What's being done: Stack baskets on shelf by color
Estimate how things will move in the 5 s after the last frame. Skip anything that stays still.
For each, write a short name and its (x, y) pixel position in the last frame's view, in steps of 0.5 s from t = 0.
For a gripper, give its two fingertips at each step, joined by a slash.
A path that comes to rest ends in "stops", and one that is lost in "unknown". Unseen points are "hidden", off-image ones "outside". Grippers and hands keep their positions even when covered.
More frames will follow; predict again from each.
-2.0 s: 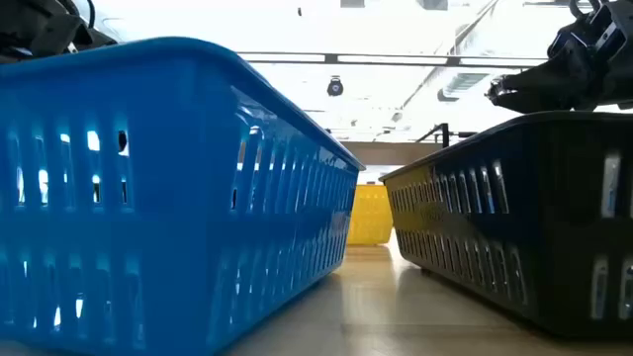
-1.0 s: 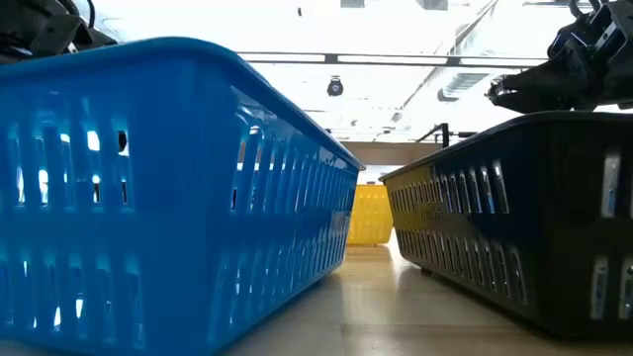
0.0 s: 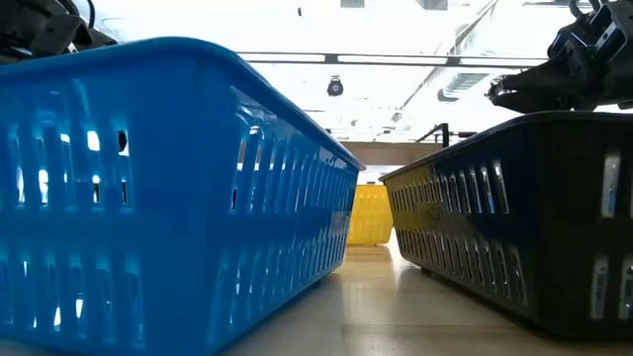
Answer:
blue plastic basket: hidden hidden hidden hidden hidden hidden hidden hidden hidden (448, 156) (413, 89)
robot's right gripper: (501, 89)/(494, 102) (501, 89)/(494, 102) (500, 87)/(494, 100) (495, 69)/(490, 85) (505, 69)/(505, 82) (535, 129)/(545, 140) (547, 175)/(562, 180) (563, 208)/(579, 209) (564, 211)/(566, 211) (484, 129)/(484, 129) (426, 66)/(426, 66)

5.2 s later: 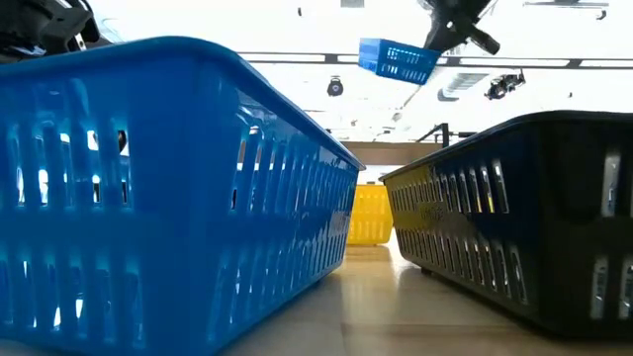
blue plastic basket: (399, 61) (383, 106) (392, 121) stops
robot's left gripper: (171, 116)/(169, 106) (171, 116)/(169, 106) (171, 116)/(169, 105) (171, 116)/(168, 106) (172, 110)/(169, 100) (168, 48)/(161, 36) (154, 101)/(145, 93) (131, 156)/(118, 151) (118, 191)/(105, 188) (118, 196)/(104, 195) (128, 191)/(116, 191)
robot's right gripper: (419, 64)/(419, 64) (404, 113)/(404, 113) (414, 129)/(414, 129) (413, 129)/(418, 131) (417, 107)/(425, 111) (422, 69)/(429, 75) (421, 55)/(427, 61) (419, 48)/(425, 55) stops

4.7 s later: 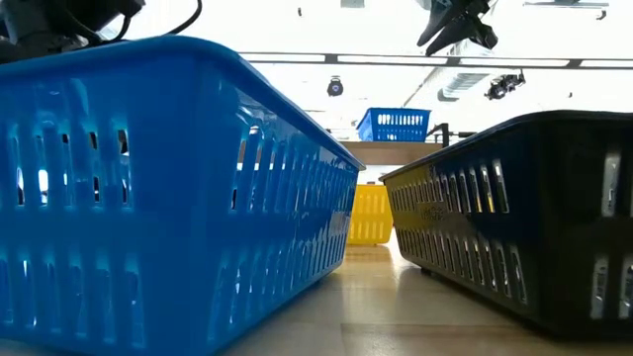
black plastic basket: hidden hidden hidden hidden hidden (248, 67) (251, 85) hidden hidden hidden hidden
robot's left gripper: (122, 196)/(109, 195) (137, 176)/(126, 175) (125, 193)/(113, 194) (132, 203)/(132, 203) (193, 103)/(193, 103) (248, 52)/(248, 52) (246, 84)/(246, 84) (246, 116)/(246, 116) (243, 122)/(243, 122) (247, 108)/(246, 110) (234, 82)/(232, 83)
robot's right gripper: (419, 48)/(425, 55) (419, 48)/(425, 55) (421, 50)/(427, 57) (421, 50)/(427, 57) (424, 52)/(430, 59) (424, 53)/(430, 59) (424, 53)/(430, 59) (426, 54)/(432, 60) (426, 53)/(432, 60) (425, 52)/(431, 58) (417, 23)/(421, 32)

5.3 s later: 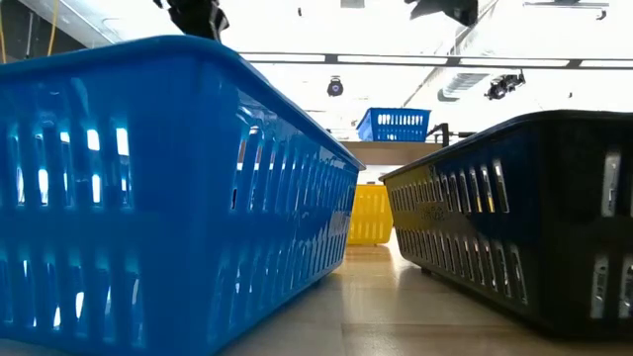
yellow plastic basket: (352, 215) (352, 215) (352, 215) (352, 215) (352, 215) (352, 215) (352, 215) (347, 171) (340, 117) (329, 62) (320, 24)
robot's left gripper: (219, 71)/(216, 70) (199, 59)/(194, 55) (198, 56)/(193, 52) (199, 57)/(194, 53) (182, 59)/(176, 55) (179, 56)/(172, 52) stops
robot's right gripper: (406, 6)/(409, 19) (435, 42)/(437, 58) (497, 90)/(496, 88) (448, 59)/(444, 70) (400, 84)/(393, 93) (375, 160)/(367, 161) (373, 206)/(365, 203) (374, 202)/(374, 202) (368, 122)/(368, 122) (351, 38)/(351, 38) (331, 17)/(331, 17)

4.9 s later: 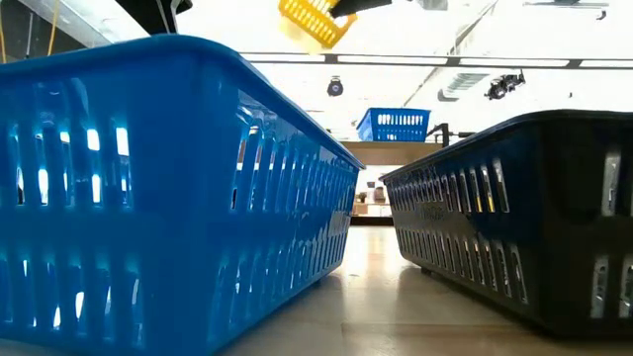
yellow plastic basket: (318, 19) (330, 44) (327, 84) (329, 106) (327, 118) (327, 118) (324, 123) stops
robot's left gripper: (179, 56)/(172, 52) (179, 56)/(172, 52) (179, 56)/(172, 51) (179, 56)/(172, 51) (179, 56)/(173, 52) (178, 56)/(172, 52) (179, 56)/(172, 52) (178, 56)/(172, 51) (177, 47)/(167, 37) (145, 30)/(124, 15) (170, 47)/(163, 26)
robot's right gripper: (333, 16)/(333, 16) (340, 47)/(340, 47) (339, 85)/(339, 85) (339, 105)/(339, 105) (340, 117)/(340, 117) (338, 116)/(338, 115) (333, 111)/(334, 109) (333, 80)/(334, 79) (354, 63)/(354, 64) (371, 20)/(370, 27) outside

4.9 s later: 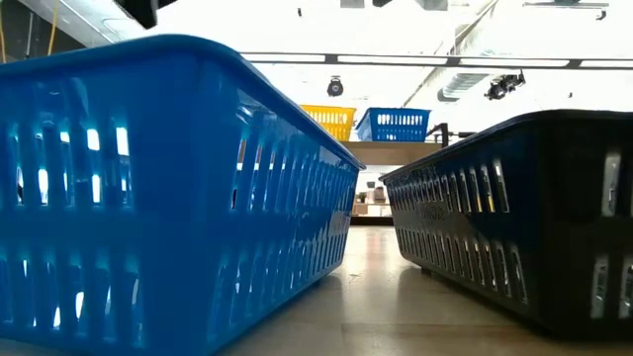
blue plastic basket: (168, 196) (168, 196) (168, 196) (168, 196) (191, 185) (230, 166) (268, 148) (295, 101) (299, 74) (301, 64) (303, 57)
robot's left gripper: (162, 42)/(149, 23) (167, 105)/(168, 88) (157, 154)/(164, 140) (161, 161)/(170, 149) (151, 214)/(159, 208) (177, 207)/(178, 207) (267, 134)/(267, 134) (285, 89)/(286, 89) (285, 64)/(286, 64) (283, 48)/(284, 48) (281, 40)/(282, 40)
robot's right gripper: outside/(380, 2) outside outside outside outside outside outside outside outside (374, 3)/(375, 9) (401, 34)/(403, 40)

